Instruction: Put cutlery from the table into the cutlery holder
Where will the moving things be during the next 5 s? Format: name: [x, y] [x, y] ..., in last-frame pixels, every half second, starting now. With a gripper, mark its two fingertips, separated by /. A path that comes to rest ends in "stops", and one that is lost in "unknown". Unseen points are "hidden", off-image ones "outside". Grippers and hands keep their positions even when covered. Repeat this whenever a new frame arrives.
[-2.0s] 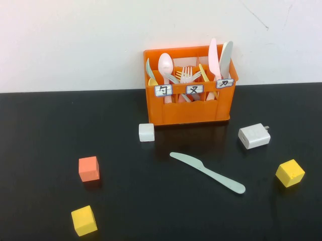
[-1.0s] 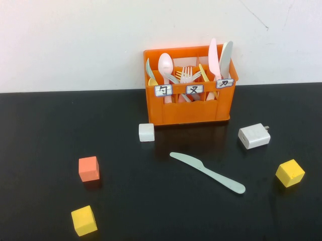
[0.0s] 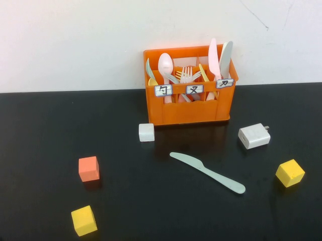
robot's left gripper: outside outside outside outside outside [26, 195]/[26, 195] [50, 196]/[50, 196] [56, 204]/[56, 204] [57, 203]/[57, 203] [57, 203]/[57, 203] [63, 205]/[63, 205]
robot's right gripper: outside outside outside outside outside outside [263, 181]/[263, 181] [232, 185]/[232, 185] [221, 185]/[221, 185] [217, 187]/[219, 171] [217, 184]/[221, 167]

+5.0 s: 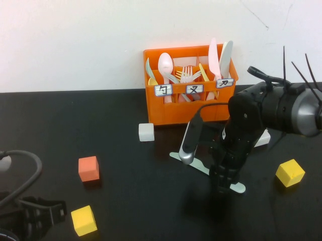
mint green plastic knife: [208, 172] [208, 170] [208, 169] [208, 169] [208, 169] [208, 169] [208, 169] [208, 169] [208, 168] [208, 165] [188, 135]
robot's left gripper: [63, 205]/[63, 205] [63, 203]/[63, 203] [64, 203]/[64, 203] [64, 202]/[64, 202] [65, 201]/[65, 201] [65, 201]/[65, 201] [65, 201]/[65, 201] [66, 201]/[66, 201] [67, 199]/[67, 199] stops
robot's right gripper: [217, 184]/[221, 167] [212, 179]/[216, 162] [212, 177]/[216, 159] [206, 185]/[209, 167] [216, 179]/[218, 161] [214, 164]/[221, 149] [215, 175]/[221, 155] [211, 175]/[214, 154] [211, 181]/[215, 161] [213, 173]/[214, 168] [208, 173]/[210, 169]

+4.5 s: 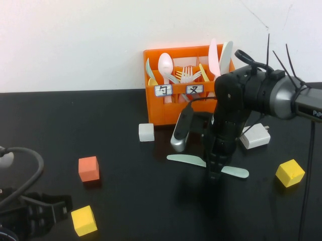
mint green plastic knife: [208, 165] [188, 135] [168, 105] [151, 63] [174, 4] [183, 6] [203, 15] [221, 34] [219, 42] [218, 71] [218, 70]
robot's left gripper: [68, 199]/[68, 199] [68, 199]/[68, 199] [68, 199]/[68, 199] [68, 199]/[68, 199] [68, 199]/[68, 199] [69, 199]/[69, 199] [69, 200]/[70, 200] [70, 200]/[70, 200] [70, 200]/[70, 200] [70, 200]/[70, 200] [55, 178]/[55, 178]
robot's right gripper: [213, 173]/[214, 168] [208, 173]/[210, 169] [179, 156]/[181, 152] [156, 71]/[160, 67] outside [181, 4]/[187, 1] [210, 18]/[215, 16] [215, 47]/[221, 45] [209, 50]/[219, 48] [219, 40]/[236, 33] outside

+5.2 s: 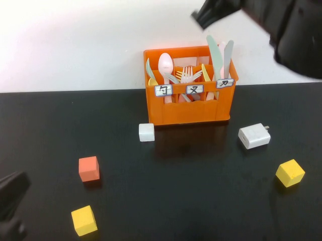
robot's left gripper: [23, 175]/[23, 175] outside outside outside outside outside outside outside outside stops
robot's right gripper: outside [177, 63]/[177, 63] [256, 187]/[256, 187] outside outside outside outside outside outside outside outside

